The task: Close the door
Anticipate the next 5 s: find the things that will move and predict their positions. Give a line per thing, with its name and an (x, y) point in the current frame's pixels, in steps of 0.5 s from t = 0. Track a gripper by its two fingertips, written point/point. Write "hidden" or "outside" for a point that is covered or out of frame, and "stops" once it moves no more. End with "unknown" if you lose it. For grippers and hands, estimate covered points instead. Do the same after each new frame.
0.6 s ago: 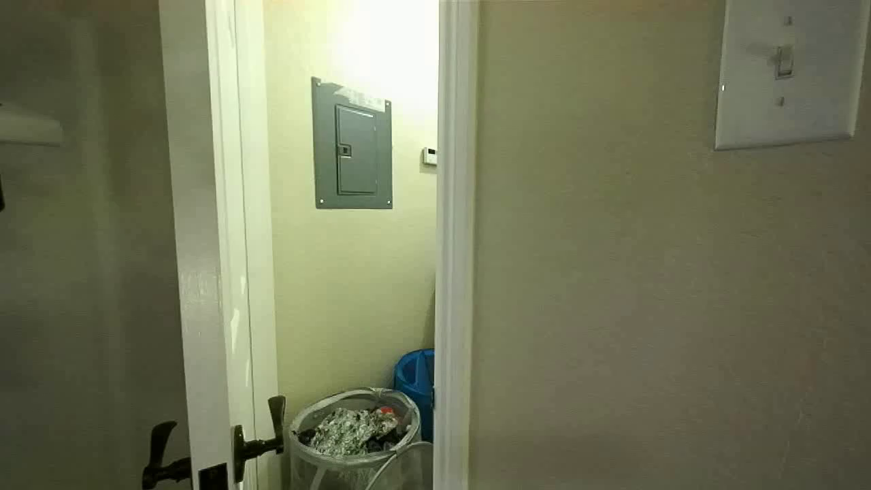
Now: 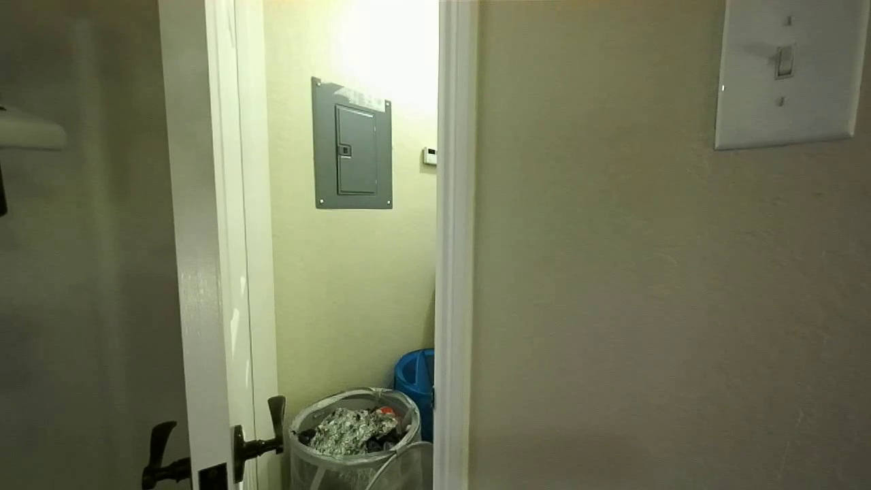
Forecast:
white paneled door: (211, 245) (219, 245) (228, 245) (248, 245) (278, 245) (308, 245) (328, 245) stops
gripper: outside (41, 377)/(53, 343) (154, 363)/(154, 350) (219, 327)/(219, 327) (278, 314)/(277, 313) (341, 294)/(340, 293) (369, 291)/(368, 290) (390, 285)/(389, 284) (396, 285)/(395, 284) (387, 304)/(382, 302) (335, 338)/(319, 327)

